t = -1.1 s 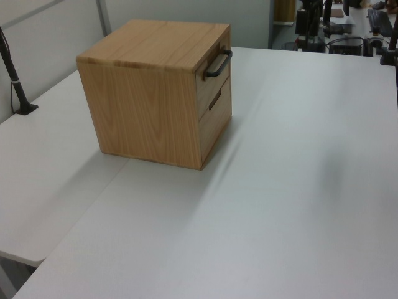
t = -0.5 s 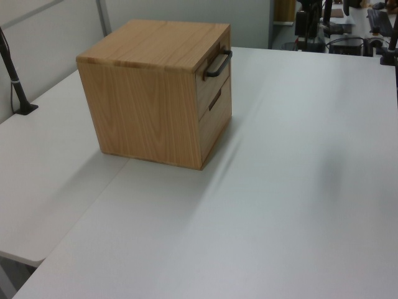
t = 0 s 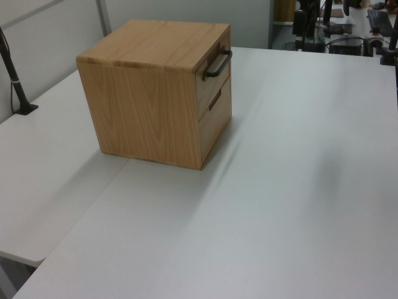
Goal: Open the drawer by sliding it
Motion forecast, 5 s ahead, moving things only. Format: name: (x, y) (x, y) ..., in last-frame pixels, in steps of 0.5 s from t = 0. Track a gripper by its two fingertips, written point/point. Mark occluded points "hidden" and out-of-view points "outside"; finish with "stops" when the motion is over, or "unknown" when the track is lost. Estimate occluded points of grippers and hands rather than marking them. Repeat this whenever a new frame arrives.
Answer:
wooden drawer with black handle: (177, 75) (177, 75) (177, 75) (177, 75) (177, 75) (177, 75) (183, 75) (207, 77) (235, 78) (252, 79) (257, 80)
gripper: (309, 37)/(299, 49) (293, 43)/(273, 48) (266, 57)/(239, 49) (243, 62)/(221, 49) (236, 69)/(221, 61) (228, 71)/(219, 66) (232, 70)/(228, 67) (258, 72)/(254, 70) (293, 72)/(289, 70) (308, 74)/(303, 73) (328, 66)/(309, 63)

